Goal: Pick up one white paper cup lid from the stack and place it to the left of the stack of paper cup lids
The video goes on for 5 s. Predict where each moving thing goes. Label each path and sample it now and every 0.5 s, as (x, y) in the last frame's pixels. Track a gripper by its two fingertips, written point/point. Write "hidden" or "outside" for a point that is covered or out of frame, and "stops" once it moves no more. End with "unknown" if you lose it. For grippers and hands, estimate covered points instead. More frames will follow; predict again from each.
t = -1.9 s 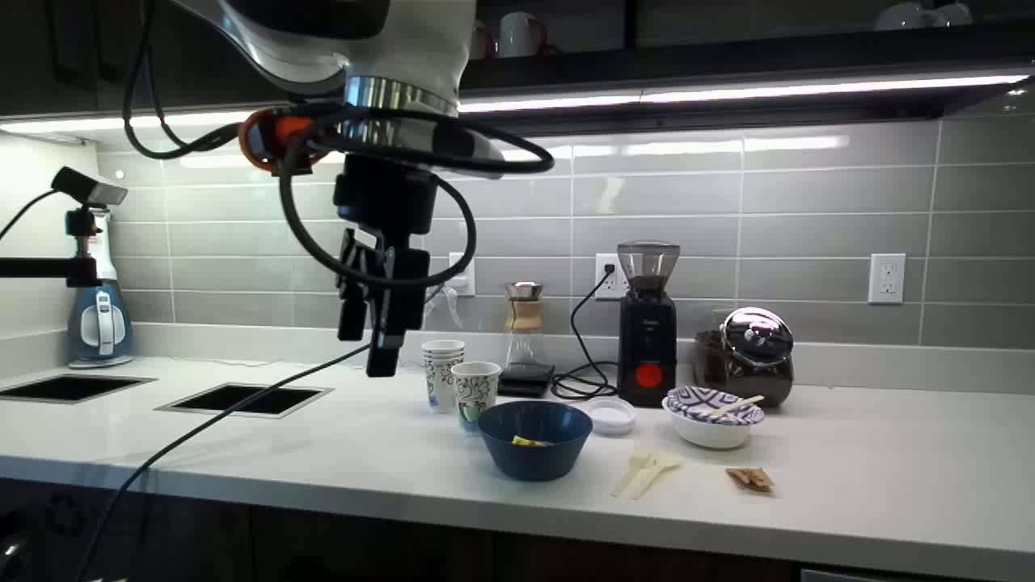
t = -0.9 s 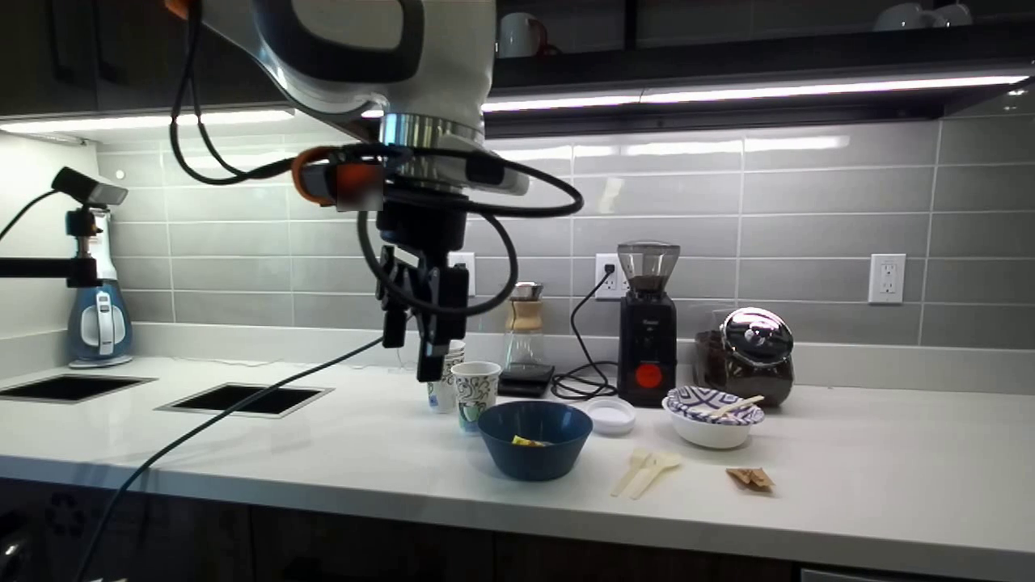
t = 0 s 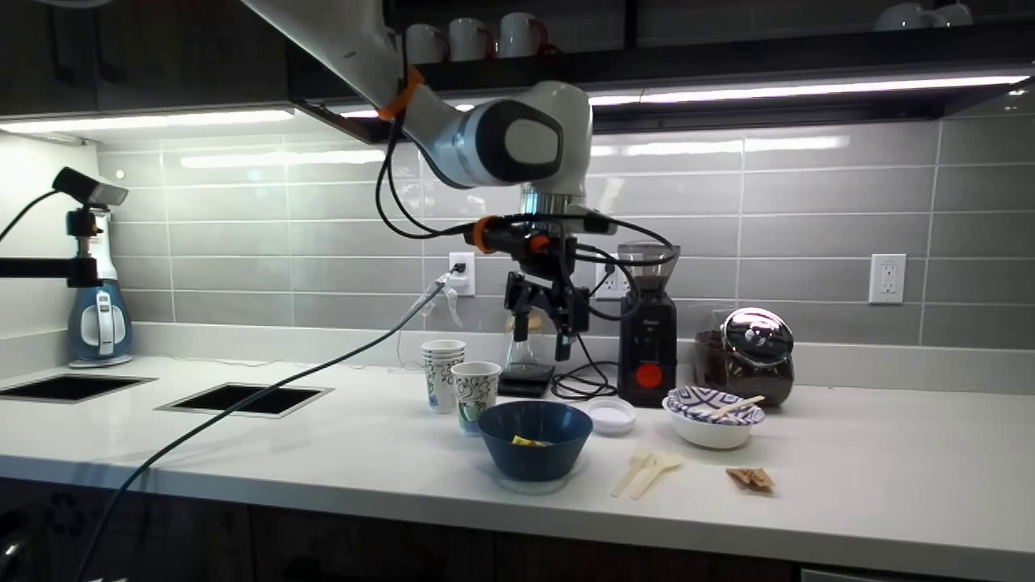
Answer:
white cup lid: (610, 412) (610, 412) (610, 412) (610, 412) (610, 412) (610, 412) (610, 412) (614, 403) (618, 395) (617, 367) (586, 328)
gripper: (561, 359)/(523, 342) (571, 374)/(539, 357) (590, 392)/(561, 374) (592, 399)/(577, 389) (592, 402)/(580, 395) (594, 405)/(587, 401) (593, 404)/(591, 403) (594, 398)/(593, 397) (597, 388)/(597, 388) (601, 354)/(601, 354) (572, 310)/(571, 309)

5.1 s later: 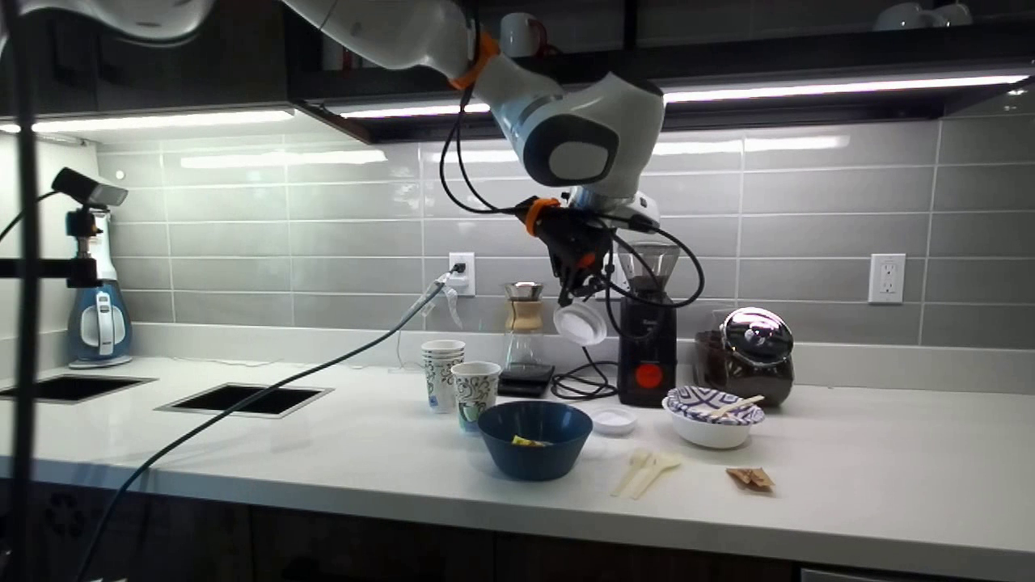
white cup lid: (581, 323) (516, 334) (503, 343) (521, 361) (537, 364) (543, 370) (545, 383) (545, 398) (547, 401) hidden hidden
gripper: (566, 307)/(566, 306) (508, 310)/(508, 309) (490, 313)/(490, 313) (510, 337)/(509, 336) (528, 342)/(528, 342) (534, 349)/(534, 349) (534, 368)/(533, 368) (532, 385)/(532, 385) stops

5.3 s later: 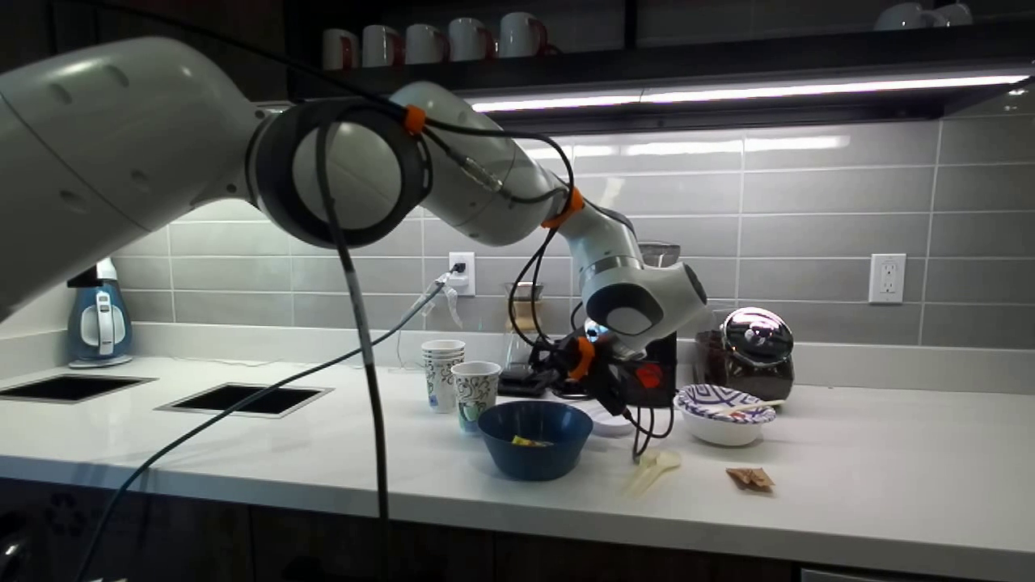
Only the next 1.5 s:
gripper: (534, 392)/(524, 383) (547, 394)/(521, 368) (559, 386)/(526, 354) (558, 385)/(524, 353)

